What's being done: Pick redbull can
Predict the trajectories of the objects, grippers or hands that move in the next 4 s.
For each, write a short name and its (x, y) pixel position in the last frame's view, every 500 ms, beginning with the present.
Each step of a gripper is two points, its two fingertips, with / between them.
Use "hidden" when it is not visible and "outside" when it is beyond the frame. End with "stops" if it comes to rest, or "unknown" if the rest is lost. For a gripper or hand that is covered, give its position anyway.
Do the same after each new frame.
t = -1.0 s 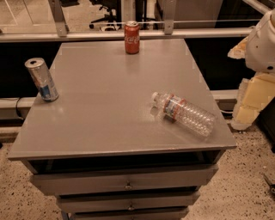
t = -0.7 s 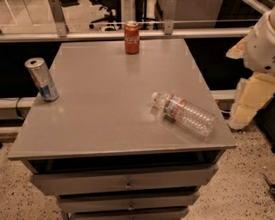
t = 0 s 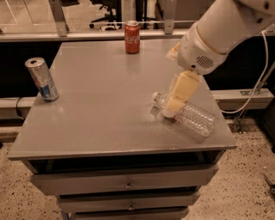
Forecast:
silver and blue Red Bull can: (43, 80) (43, 80) (43, 80) (43, 80) (43, 80) (43, 80) (42, 80) (36, 80) (35, 81)
robot gripper: (168, 114)/(168, 56) (133, 106)/(139, 49) (118, 106)/(124, 50) (93, 106)/(101, 51) (64, 105)/(75, 52) (42, 103)/(56, 54) (20, 105)/(39, 58) (14, 98)/(30, 65) (18, 86)/(25, 70)

